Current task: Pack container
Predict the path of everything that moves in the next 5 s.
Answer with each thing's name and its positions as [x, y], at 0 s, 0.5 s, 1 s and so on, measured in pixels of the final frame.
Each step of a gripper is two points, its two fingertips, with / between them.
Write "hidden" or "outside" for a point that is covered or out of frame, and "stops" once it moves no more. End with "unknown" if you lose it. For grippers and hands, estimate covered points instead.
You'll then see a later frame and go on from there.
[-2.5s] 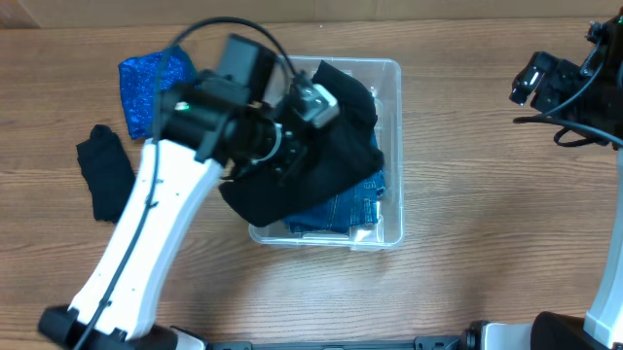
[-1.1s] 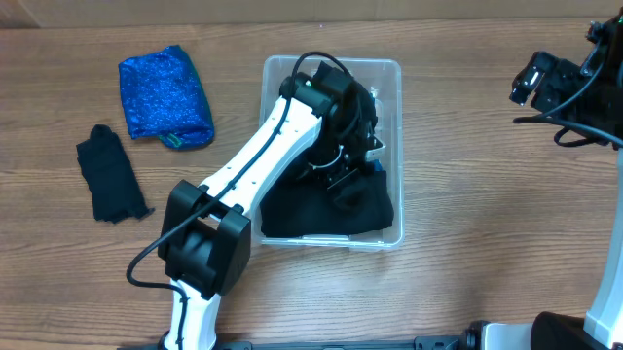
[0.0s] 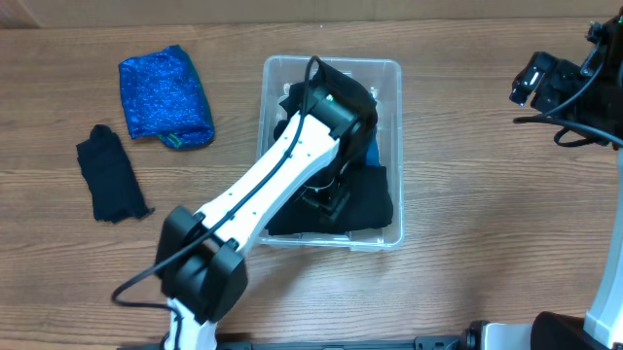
small black folded garment: [111, 175] [111, 175] [111, 175] [111, 175] [111, 175] [111, 175] [116, 174] [124, 172] [130, 168] [130, 151] [152, 135]
robot's left gripper: [286, 200]/[321, 219] [288, 202]/[317, 215] [273, 150]/[322, 171] [71, 139]/[125, 116] [44, 174]/[80, 148] [71, 195]/[102, 172] [81, 194]/[111, 174] [104, 176]/[122, 165] [131, 169]/[138, 164] [145, 170]/[147, 168] [134, 109]/[138, 108]

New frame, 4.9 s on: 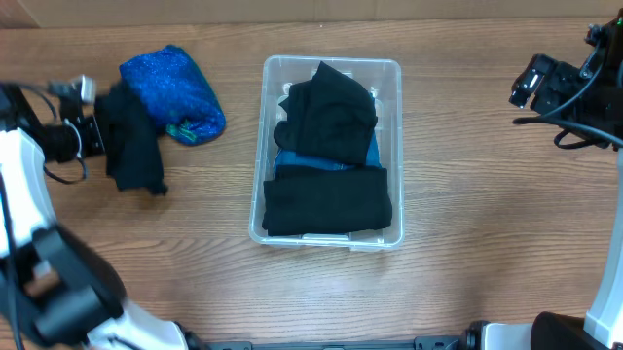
small black folded garment: [130, 138] [240, 125] [309, 117] [314, 130] [323, 145] stops
robot's left gripper: [130, 128]/[134, 127] [248, 95]/[253, 98] [317, 104]/[321, 107] [321, 125]/[323, 130] [327, 141]/[327, 147] [340, 120]/[343, 167] [316, 92]/[342, 128] [328, 136]/[336, 142] [321, 135]/[334, 142] [239, 57]/[293, 77] [104, 101]/[140, 81]

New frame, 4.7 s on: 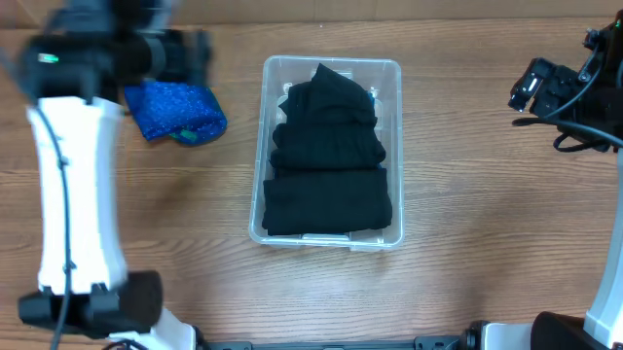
blue-green sparkly garment: [170, 95] [170, 95] [170, 95] [172, 95] [185, 92] [205, 87] [218, 86] [224, 81] [255, 41] [307, 58] [308, 46]
robot's left gripper: [146, 54]/[202, 54] [104, 117]/[131, 95] [125, 124]/[148, 108] [134, 118]/[156, 105] [143, 112]/[161, 99] [190, 104]/[204, 91] [205, 103]/[209, 99] [197, 79]/[198, 78] [230, 34]/[232, 35] [285, 56]/[288, 57] [290, 38]/[293, 38]

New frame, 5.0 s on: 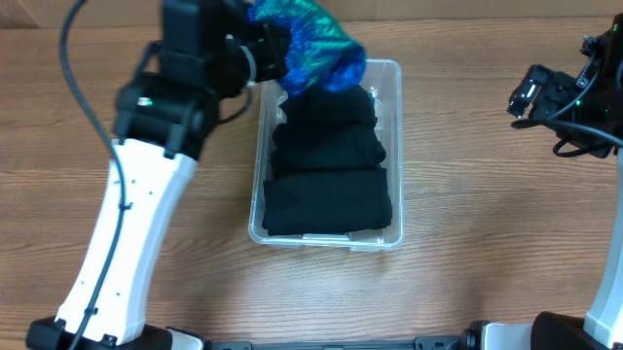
blue-green sparkly garment: [307, 44] [321, 69] [328, 84] [331, 88] [336, 88] [333, 100] stops
robot's left gripper: [287, 37]/[289, 36] [325, 76]/[326, 74] [332, 83]/[333, 81] [342, 95]/[343, 94] [354, 98]/[367, 80] [337, 80]/[355, 52] [336, 44]/[336, 44] [330, 103]/[330, 103] [321, 130]/[321, 130] [298, 115]/[298, 115] [293, 127]/[293, 127]

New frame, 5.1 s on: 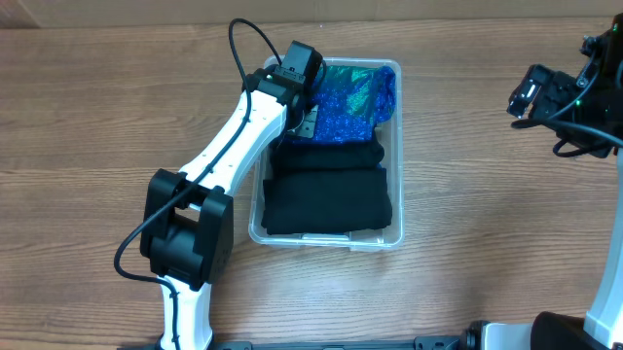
robot's left gripper: [292, 127]/[292, 127] [262, 89]/[307, 95] [115, 79]/[171, 61] [77, 114]/[142, 93] [103, 239]/[156, 208] [119, 282]/[169, 248] stops
robot's right gripper: [511, 114]/[568, 138] [513, 105]/[571, 128] [503, 59]/[562, 69] [539, 101]/[613, 111] [495, 232]/[560, 241] [486, 257]/[548, 266] [491, 206]/[558, 207] [453, 195]/[512, 186] [440, 204]/[493, 195] stops

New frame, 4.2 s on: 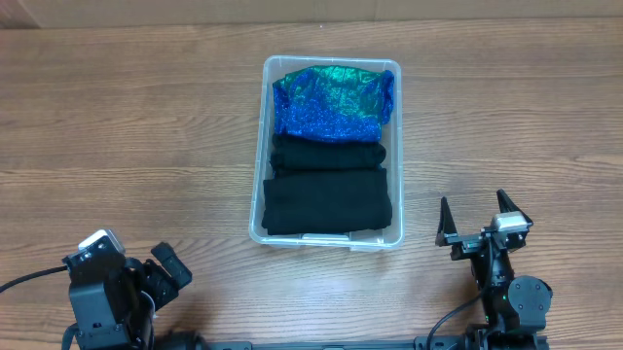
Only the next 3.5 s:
robot's left gripper: [119, 282]/[169, 248] [119, 283]/[169, 248] [117, 258]/[166, 228] [126, 201]/[183, 193] [148, 208]/[201, 204] stops

